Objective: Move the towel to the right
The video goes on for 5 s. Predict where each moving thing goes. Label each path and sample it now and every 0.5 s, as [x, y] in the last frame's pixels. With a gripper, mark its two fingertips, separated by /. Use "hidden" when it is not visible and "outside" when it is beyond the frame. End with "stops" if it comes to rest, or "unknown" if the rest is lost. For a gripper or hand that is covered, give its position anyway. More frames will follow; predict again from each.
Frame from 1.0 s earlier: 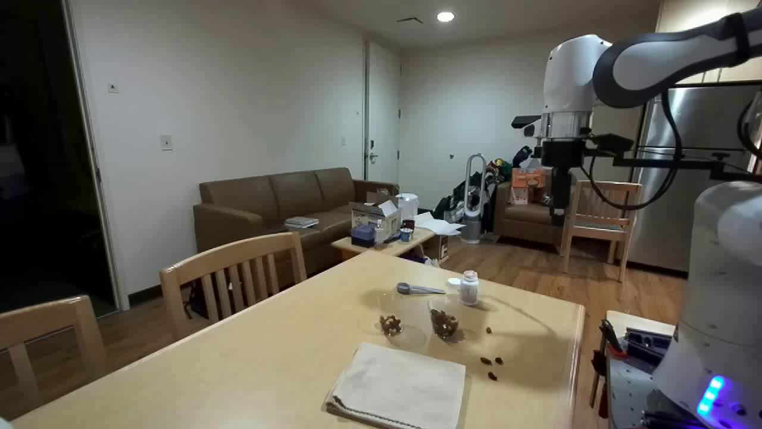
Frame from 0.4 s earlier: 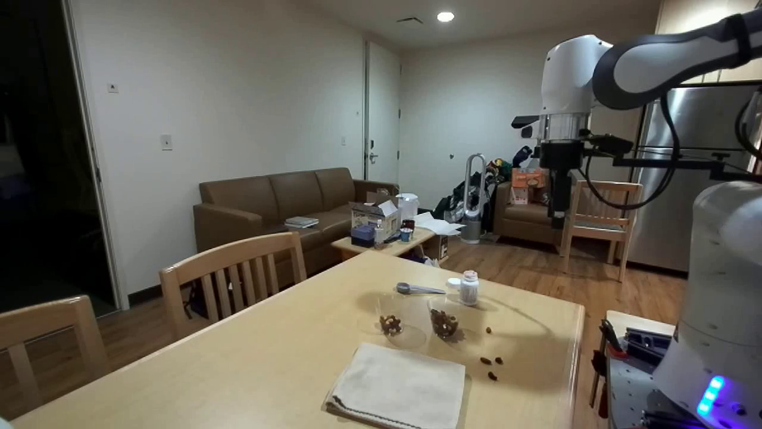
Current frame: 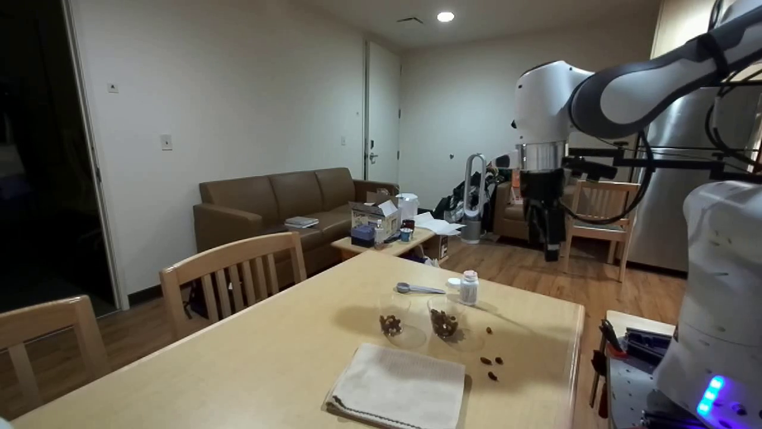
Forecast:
folded beige towel: [399, 389] [399, 389] [399, 389] [399, 389] [399, 389] [399, 389] [399, 389] [400, 388] [408, 387] [432, 384] [466, 377]
gripper: [535, 245]/[549, 261] [505, 286]/[534, 306] [499, 293]/[532, 312] [445, 314]/[477, 337] [425, 365]/[462, 388] [434, 368]/[468, 386] [441, 371]/[476, 390] [444, 375]/[479, 395] [458, 380]/[476, 391] [486, 382]/[491, 386] [518, 374]/[522, 377]

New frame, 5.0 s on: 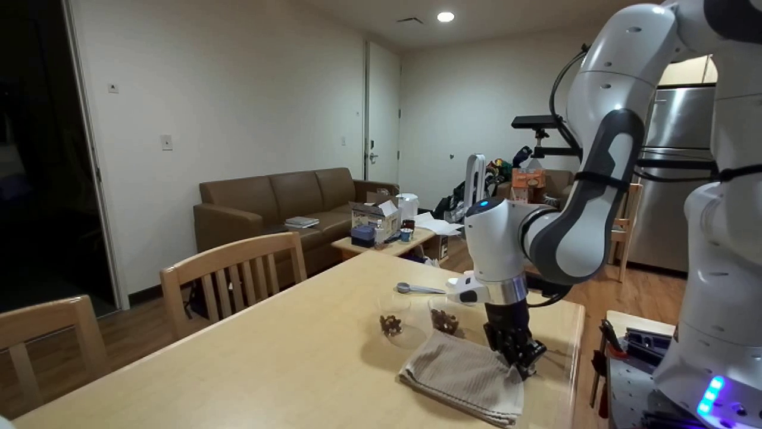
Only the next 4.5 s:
folded beige towel: [466, 377] [483, 362] [493, 355] [500, 347] [508, 337] [514, 326] [519, 314] [526, 317] stops
clear cup with brown nuts: [445, 317] [444, 313] [445, 310] [446, 306] [448, 303] stops
gripper: [518, 374]/[522, 377] [517, 337]/[521, 340] [518, 329]/[522, 332] [525, 322]/[529, 325] [528, 305]/[531, 307] [530, 293]/[533, 296] [536, 281]/[539, 284] [541, 275]/[547, 281] [524, 279]/[539, 297] [487, 296]/[507, 317]

